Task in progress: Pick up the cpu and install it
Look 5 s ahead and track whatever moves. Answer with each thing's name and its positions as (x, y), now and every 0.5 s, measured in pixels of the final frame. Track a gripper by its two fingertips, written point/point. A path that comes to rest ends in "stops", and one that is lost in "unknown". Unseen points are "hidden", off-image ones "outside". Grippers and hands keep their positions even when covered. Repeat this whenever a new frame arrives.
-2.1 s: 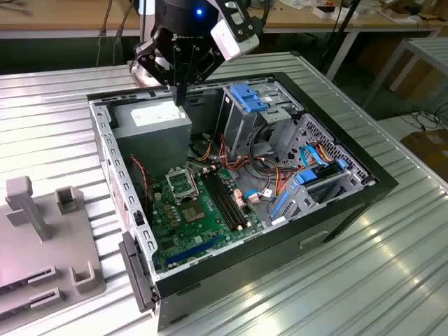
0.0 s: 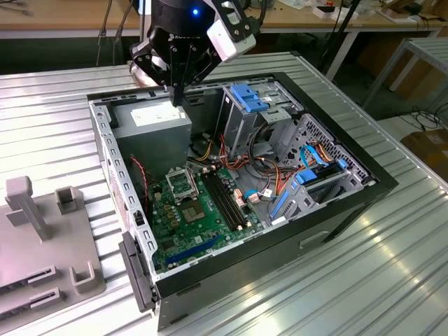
gripper: (176, 103)/(176, 103) (175, 103)/(175, 103) (174, 103)/(173, 103) (172, 103)/(171, 103) (170, 103)/(170, 103) (168, 104)/(167, 104) (166, 104)/(166, 104) (165, 104)/(165, 104) stops

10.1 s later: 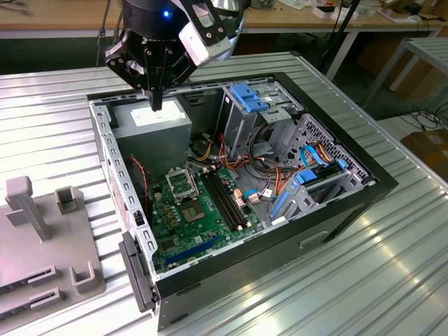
gripper: (156, 107)/(155, 107) (155, 107)/(155, 107) (154, 107)/(153, 107) (152, 107)/(152, 108) (150, 108)/(149, 108) (148, 108)/(147, 108) (146, 108)/(146, 108) (144, 109)/(144, 109) (142, 109)/(142, 109) stops

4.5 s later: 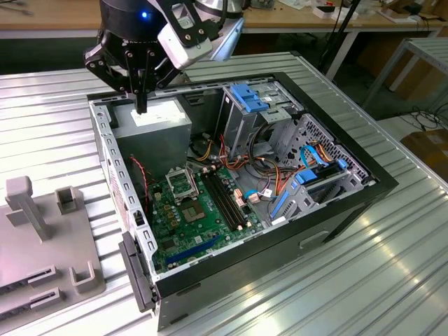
gripper: (141, 109)/(140, 110) (139, 110)/(139, 110) (137, 110)/(137, 110) (136, 111)/(135, 111) (134, 111)/(134, 111) (133, 111)/(132, 111) (131, 112)/(130, 112) (129, 112)/(129, 112) (128, 113)/(127, 113) stops

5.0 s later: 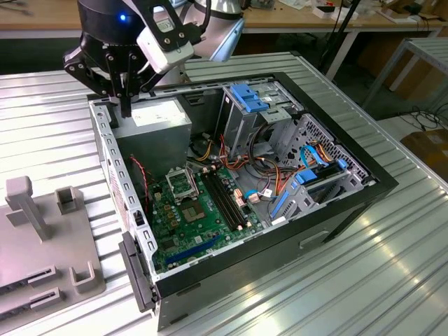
gripper: (125, 113)/(125, 113) (124, 114)/(124, 114) (123, 114)/(122, 114) (121, 114)/(121, 114) (120, 115)/(119, 115) (118, 115)/(118, 115) (116, 116)/(115, 116) (111, 116)/(111, 116) (108, 117)/(107, 117) (105, 117)/(105, 117) (103, 118)/(102, 118)

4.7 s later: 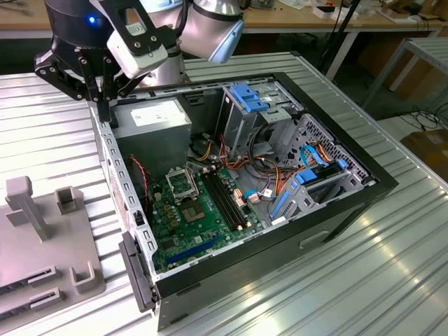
gripper: (104, 118)/(104, 118) (102, 118)/(101, 118) (100, 118)/(99, 119) (97, 119)/(97, 119) (93, 120)/(93, 120) (90, 121)/(90, 121) (87, 123)/(87, 123) (84, 125)/(84, 125) (81, 127)/(80, 127) (76, 128)/(76, 128) (72, 130)/(72, 130)

